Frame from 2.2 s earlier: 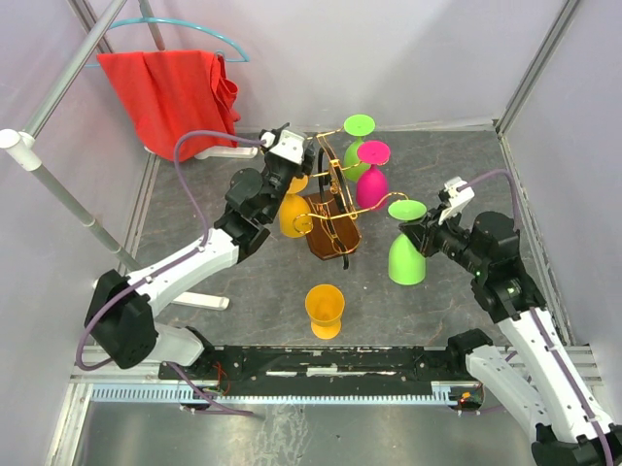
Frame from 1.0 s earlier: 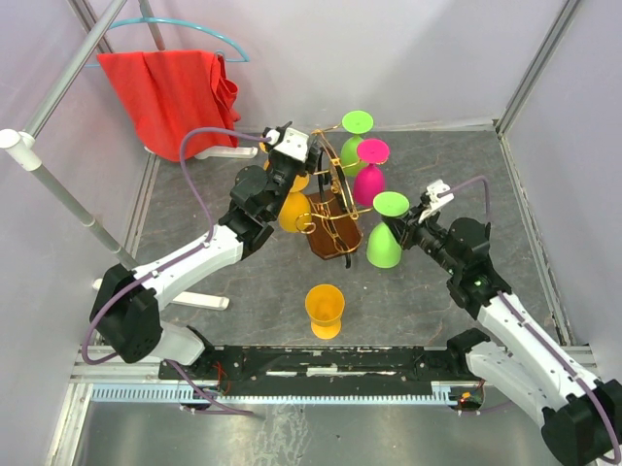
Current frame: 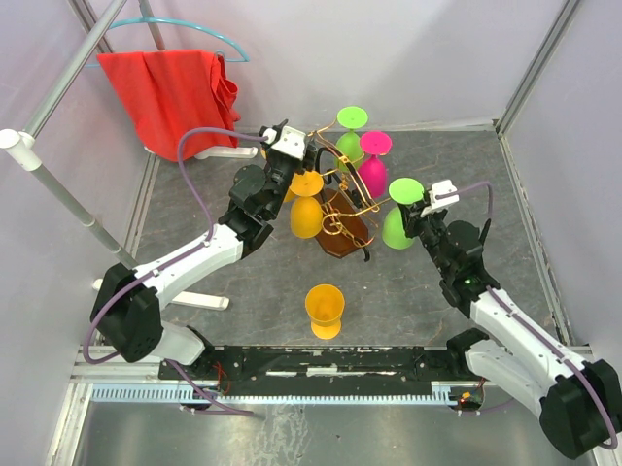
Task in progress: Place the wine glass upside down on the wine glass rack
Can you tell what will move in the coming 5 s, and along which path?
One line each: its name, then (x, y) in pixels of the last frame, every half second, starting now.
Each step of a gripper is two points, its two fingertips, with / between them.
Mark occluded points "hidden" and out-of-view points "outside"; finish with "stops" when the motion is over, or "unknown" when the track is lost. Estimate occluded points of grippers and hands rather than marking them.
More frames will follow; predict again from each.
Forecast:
robot's left gripper: (289, 120)/(316, 131) (288, 120)/(315, 130) (286, 120)/(313, 130) (285, 121)/(312, 131) (285, 121)/(313, 131) (283, 121)/(311, 131) (275, 122)/(305, 133) (261, 137)/(294, 154) (282, 194)/(305, 225) (288, 239)/(306, 266) (302, 257)/(319, 284)
robot's right gripper: (401, 199)/(403, 198) (404, 190)/(406, 189) (416, 189)/(418, 189) (406, 198)/(408, 197) (398, 216)/(414, 209) (417, 225)/(438, 217) (411, 191)/(433, 184) (385, 171)/(403, 165) (376, 153)/(395, 146) (378, 150)/(398, 144) (381, 151)/(402, 146)

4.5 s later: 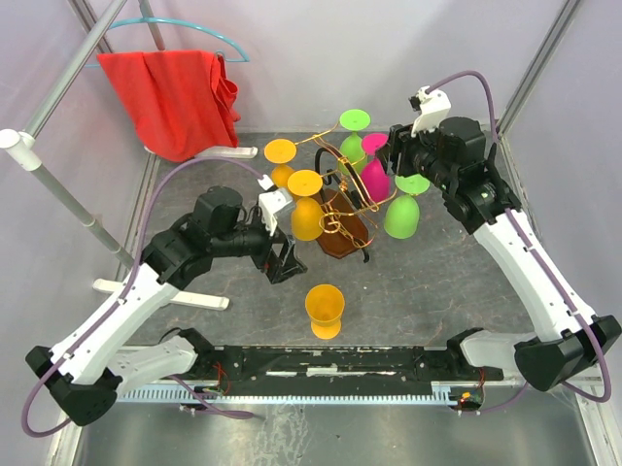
orange wine glass: (325, 310) (325, 310) (325, 310) (324, 309) (318, 300) (295, 261) (273, 205) (263, 145) (287, 95) (305, 93) (312, 95)
robot's left gripper: (289, 241)/(306, 268) (303, 258)/(320, 285) (309, 269)/(326, 295) (316, 282)/(319, 287) (313, 285)/(313, 285) (285, 244)/(285, 244) (243, 216)/(243, 216) (253, 154)/(253, 154) (268, 97)/(268, 97) (281, 99)/(281, 99) (285, 103)/(285, 103)
robot's right gripper: (378, 150)/(399, 145) (381, 151)/(402, 146) (383, 152)/(404, 145) (384, 151)/(405, 145) (385, 151)/(407, 144) (383, 152)/(404, 145) (377, 151)/(397, 145) (369, 145)/(388, 140) (361, 110)/(377, 116) (347, 77)/(351, 92) (332, 77)/(334, 91)

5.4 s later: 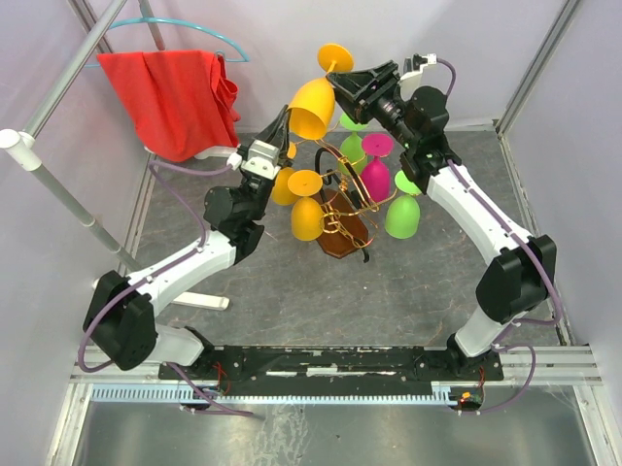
orange wine glass: (317, 97) (317, 98) (317, 98) (331, 103) (372, 140) (389, 210) (379, 237) (366, 244) (354, 245) (346, 241) (343, 242)
robot's left gripper: (289, 105)/(289, 105) (293, 107)/(293, 107) (292, 106)/(295, 107) (291, 125)/(320, 145) (260, 119)/(296, 133) (265, 113)/(299, 123) (263, 112)/(297, 122) (259, 113)/(294, 122) (253, 115)/(288, 123) stops
robot's right gripper: (329, 75)/(331, 89) (325, 76)/(325, 84) (325, 72)/(325, 72) (331, 76)/(331, 76) (373, 100)/(373, 100) (386, 185)/(386, 185) (365, 213)/(365, 213) (355, 226)/(355, 226) (343, 224)/(343, 224) (338, 222)/(338, 222) (335, 224)/(335, 224)

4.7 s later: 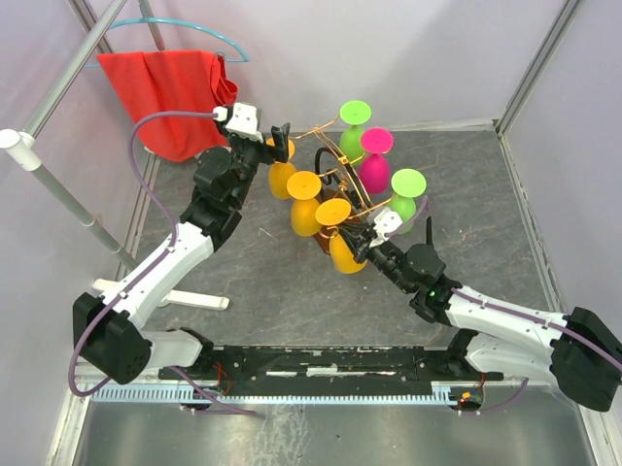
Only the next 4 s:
orange wine glass: (344, 240) (342, 244) (337, 247) (343, 251) (336, 248) (331, 245) (335, 247) stops
robot's left gripper: (252, 115)/(287, 123) (249, 118)/(284, 125) (246, 118)/(281, 125) (246, 119)/(281, 126) (244, 121)/(279, 128) (244, 121)/(279, 128) (242, 109)/(281, 116) (243, 105)/(283, 110) (234, 107)/(274, 108)
robot's right gripper: (337, 221)/(337, 221) (336, 226)/(336, 226) (329, 231)/(329, 231) (326, 238)/(326, 238) (342, 239)/(346, 234) (354, 245)/(371, 231) (374, 214)/(410, 192) (344, 167)/(383, 147) (355, 153)/(395, 137)

